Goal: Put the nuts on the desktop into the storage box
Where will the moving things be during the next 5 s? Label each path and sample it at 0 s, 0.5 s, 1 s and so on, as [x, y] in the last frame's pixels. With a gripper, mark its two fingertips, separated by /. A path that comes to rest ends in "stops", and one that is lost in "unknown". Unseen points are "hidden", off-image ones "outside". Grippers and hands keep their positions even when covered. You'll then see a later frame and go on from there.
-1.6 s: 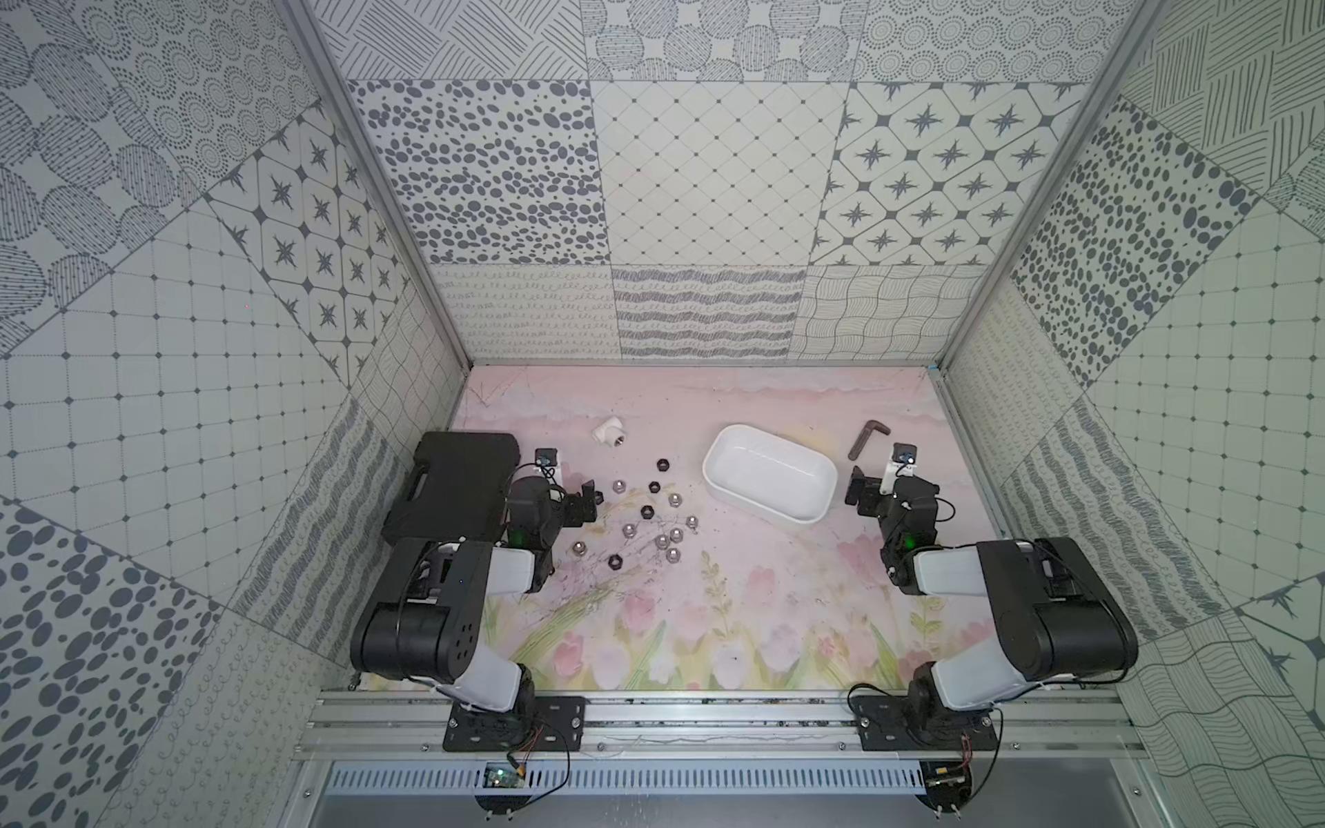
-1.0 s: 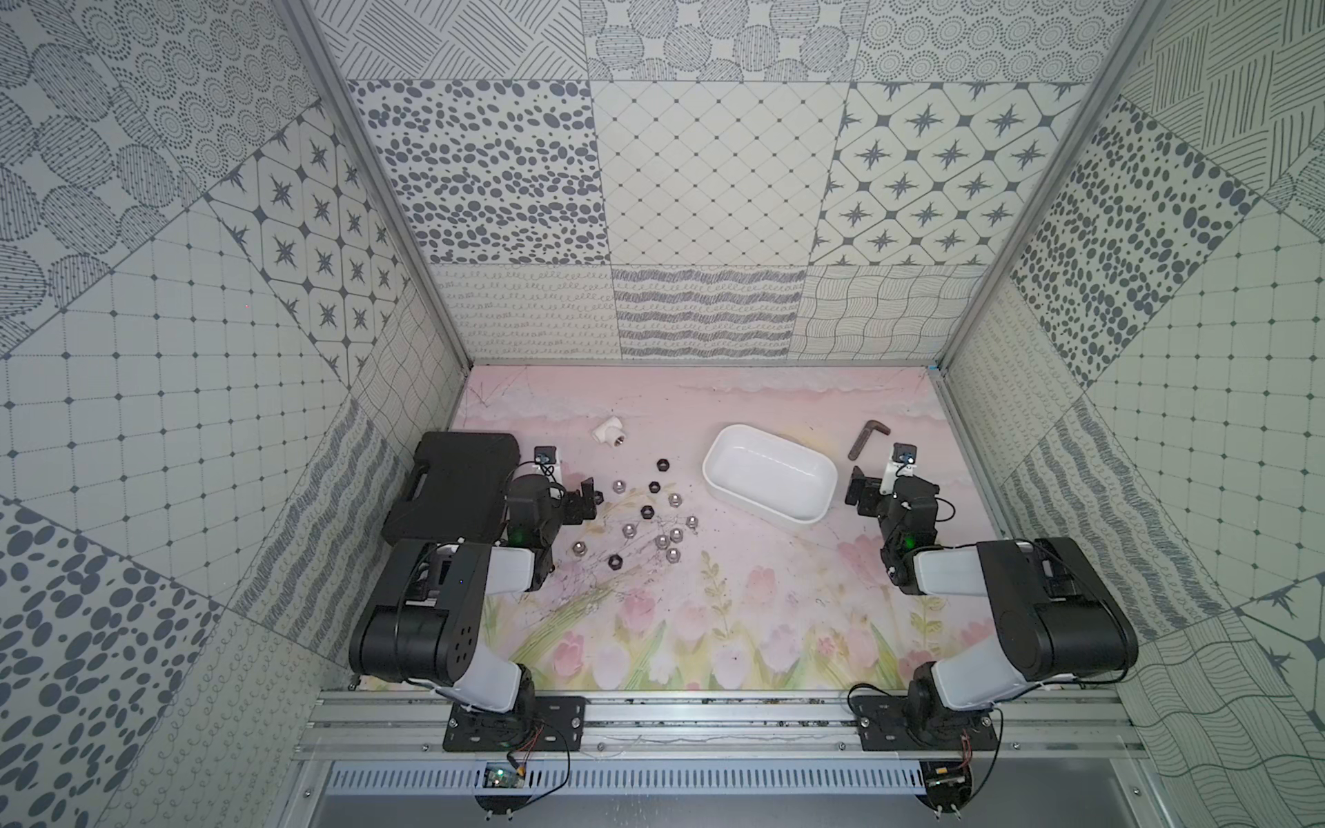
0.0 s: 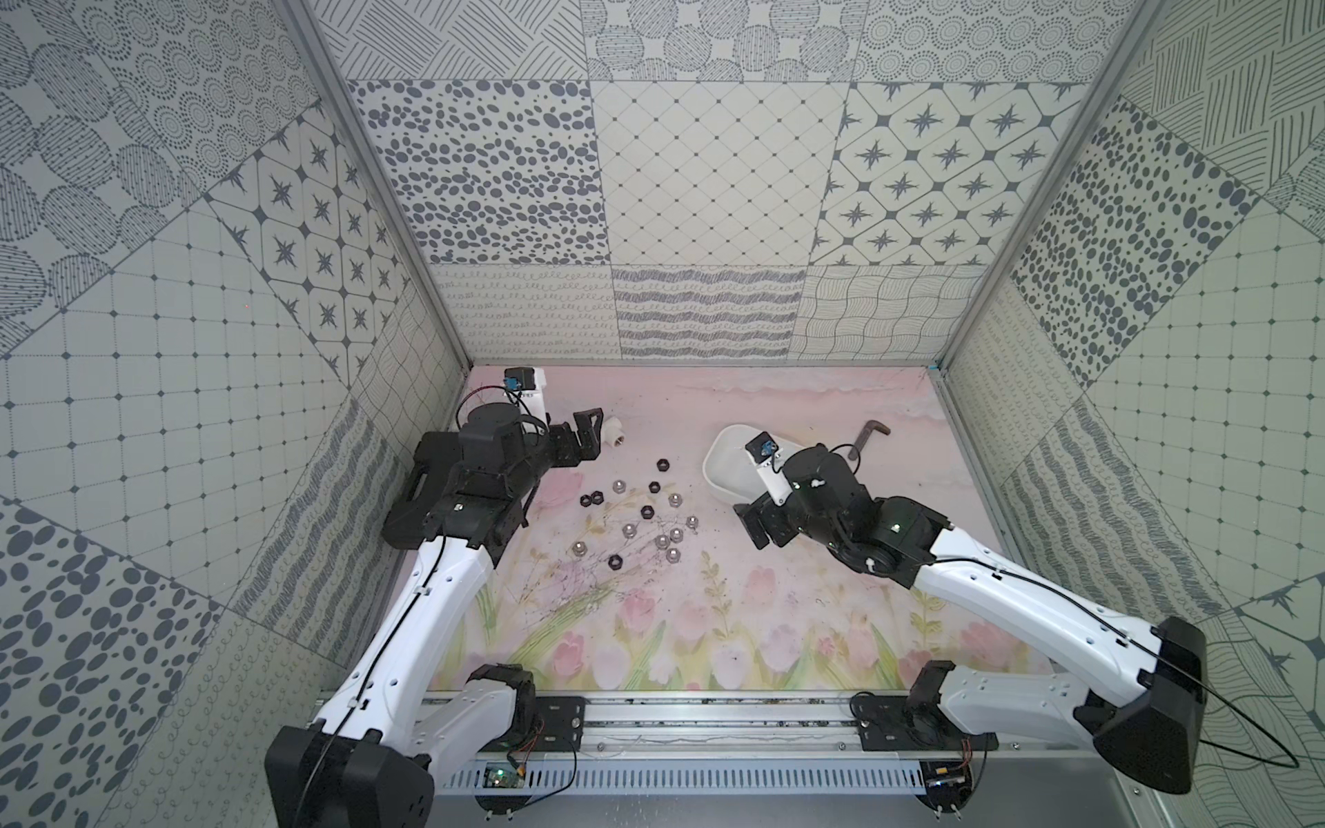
left gripper: [602, 414]/[596, 451] [611, 423]/[603, 459] [619, 433]/[611, 466] stops
right gripper: [739, 509]/[758, 542] [701, 530]/[720, 557] [662, 551]/[683, 571] [658, 549]/[679, 570] [663, 550]/[679, 566] [671, 546]/[684, 558] [680, 538]/[692, 550] [736, 475]/[743, 489] [749, 459]/[755, 473] [747, 465]/[755, 481] [724, 485]/[736, 502]

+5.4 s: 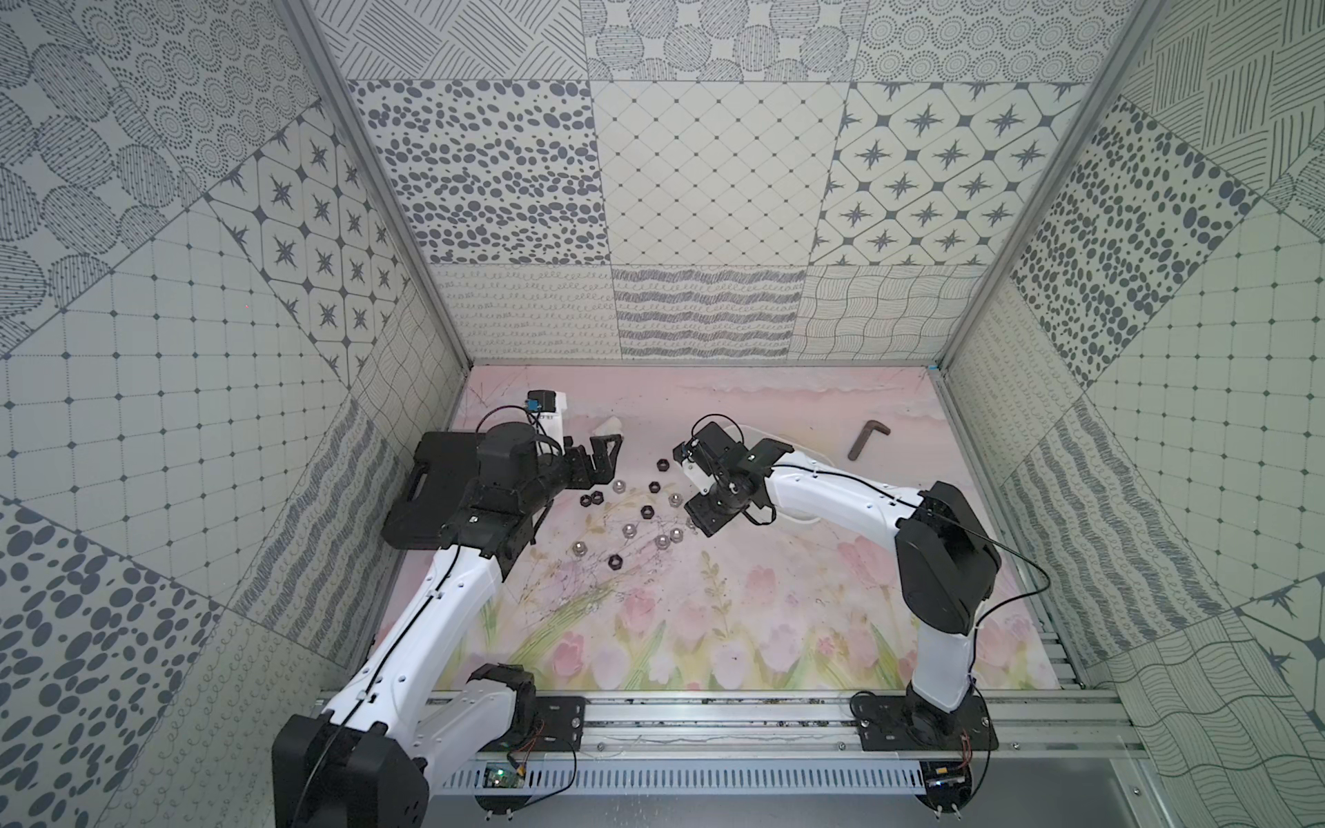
silver nut: [692, 522] hidden hidden hidden hidden hidden hidden [768, 486] hidden hidden hidden
right gripper: [694, 507]/[710, 524] [689, 510]/[704, 526] [685, 513]/[698, 528] [685, 513]/[698, 526] [739, 451]/[746, 465] [759, 465]/[767, 480] [747, 464]/[756, 480] [729, 453]/[739, 472] [707, 479]/[719, 496] [686, 505]/[699, 521] [669, 526]/[683, 540]

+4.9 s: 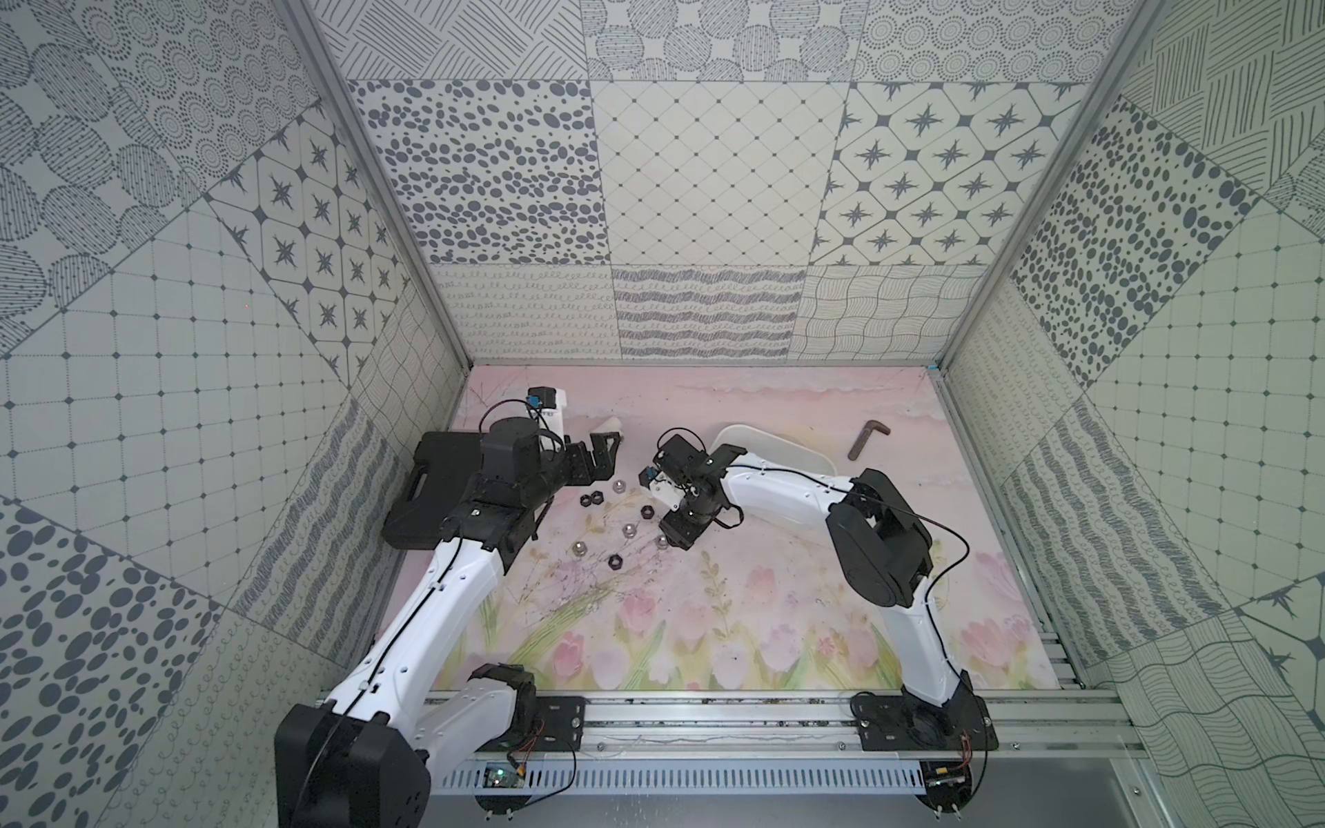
right gripper: [669, 526]/[683, 540] [671, 526]/[683, 538] [673, 520]/[685, 532] [737, 437]/[743, 451] [750, 454]/[756, 469] [753, 460]/[761, 477] [706, 479]/[718, 497] [663, 514]/[678, 530] [650, 530]/[667, 546] stops

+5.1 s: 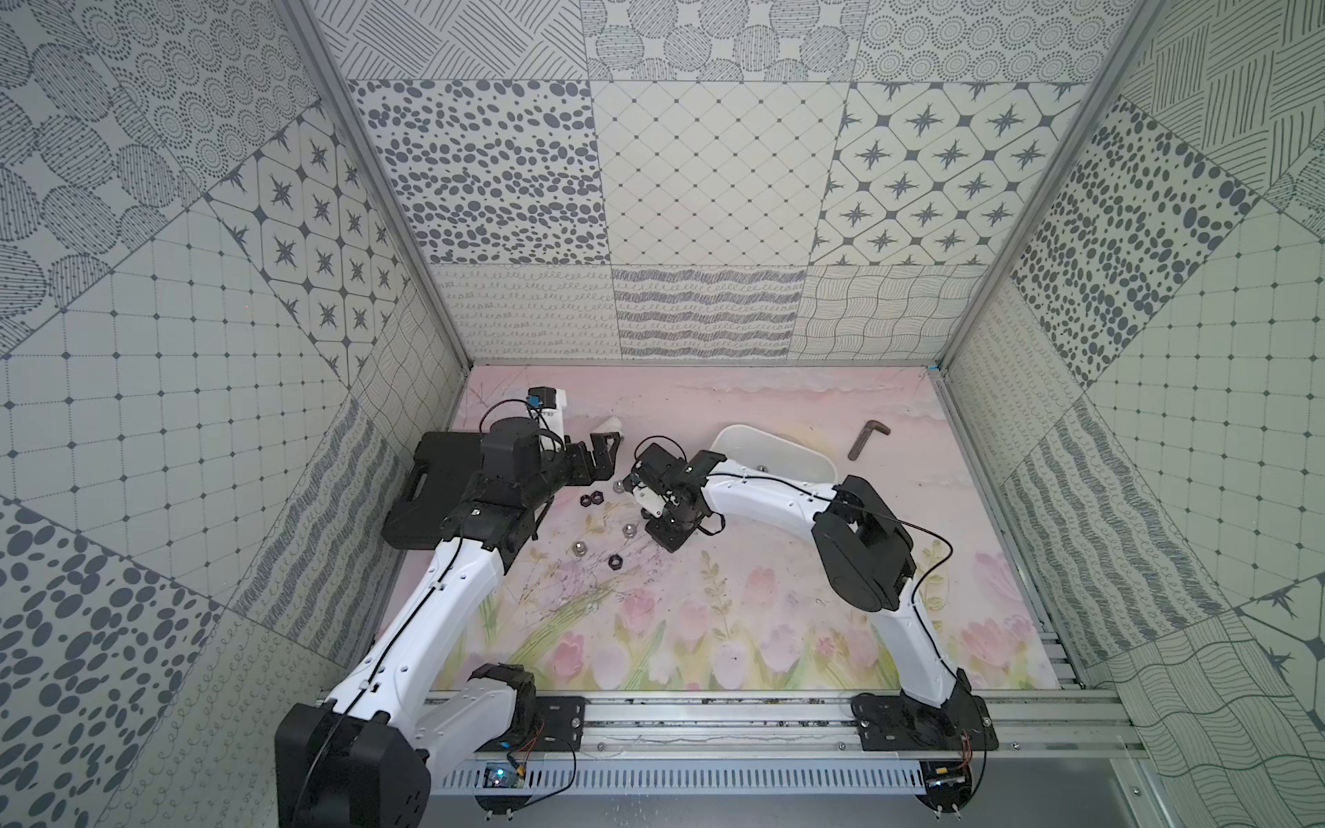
right gripper: [656, 528]/[669, 540] [718, 439]/[727, 453] [726, 452]/[734, 467] [729, 453]/[737, 472] [716, 443]/[727, 462] [665, 503]/[681, 520] [658, 493]/[675, 509] [663, 491]/[679, 505] [666, 493]/[679, 505] [682, 470]/[693, 483] [715, 442]/[723, 457]

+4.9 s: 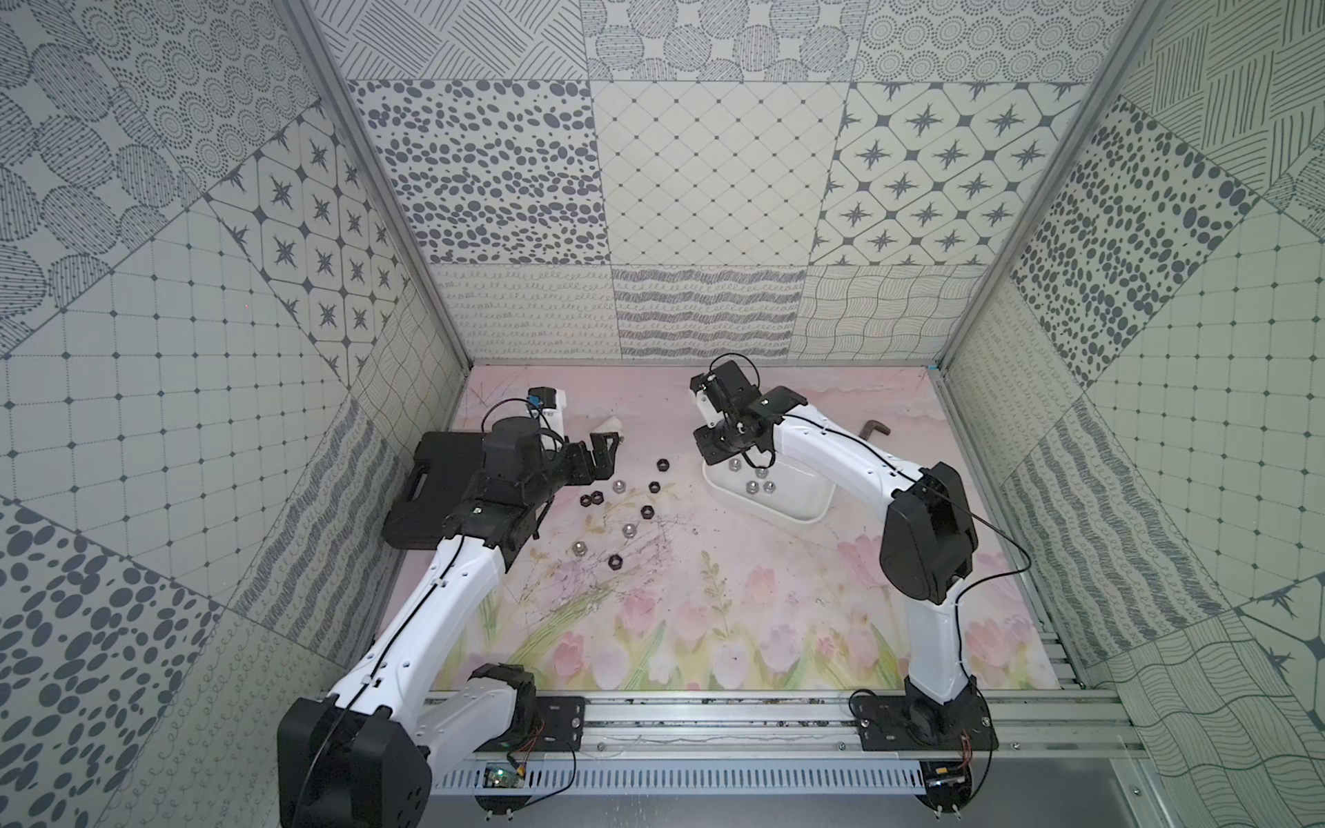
right gripper: [706, 439]/[714, 453] [750, 457]/[757, 471] [776, 470]/[783, 484] [759, 458]/[767, 477] [671, 465]/[685, 482] [651, 483]/[665, 500] [640, 498]/[655, 515] [639, 504]/[653, 517] [640, 504]/[652, 516] [675, 468]/[686, 480] [723, 437]/[731, 452]

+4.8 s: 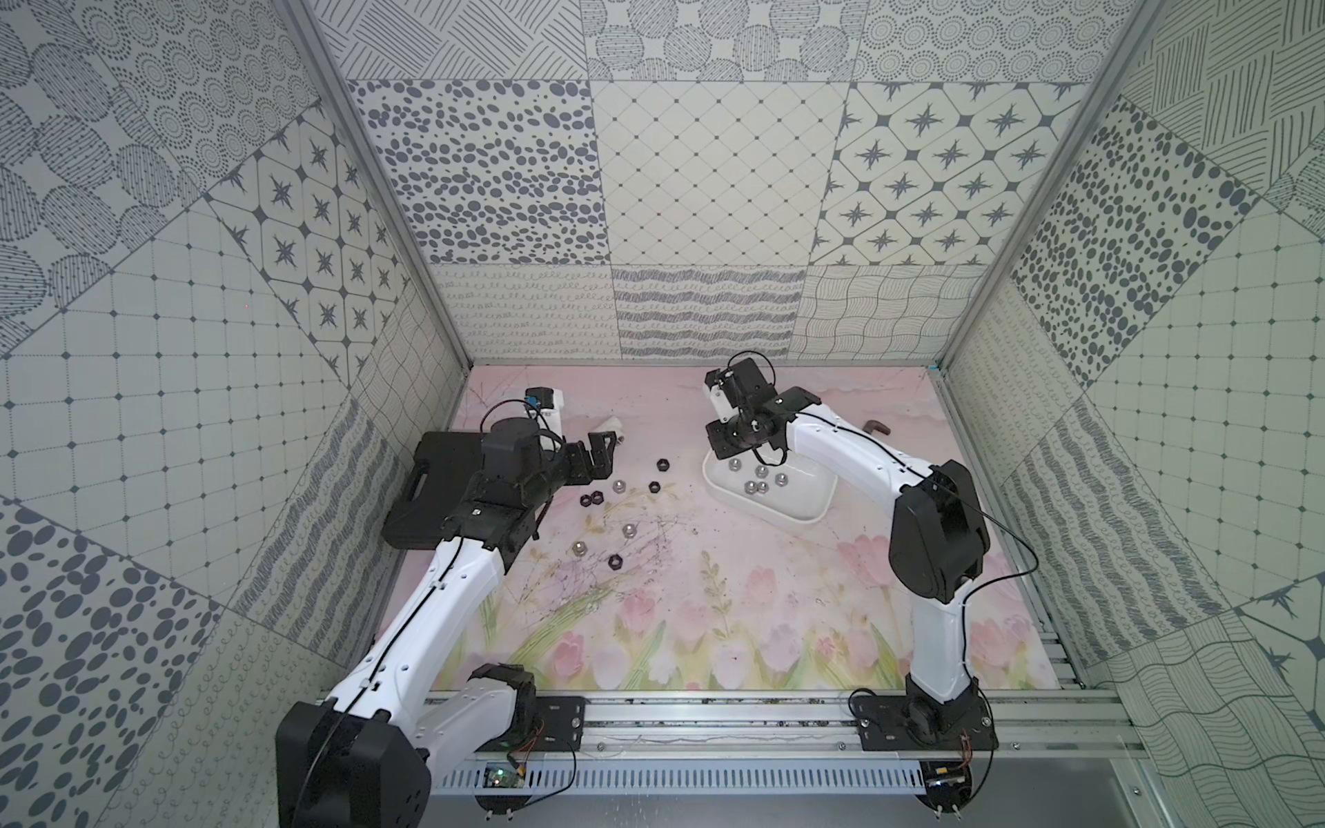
right gripper: [718, 433]/[727, 447] [728, 441]/[737, 457] [738, 449]/[747, 467] [714, 465]/[724, 483] [658, 486]/[673, 503] [647, 487]/[662, 504] [647, 480]/[660, 495] [648, 480]/[660, 493] [658, 473]/[670, 486] [710, 464]/[719, 477] [776, 475]/[783, 489]

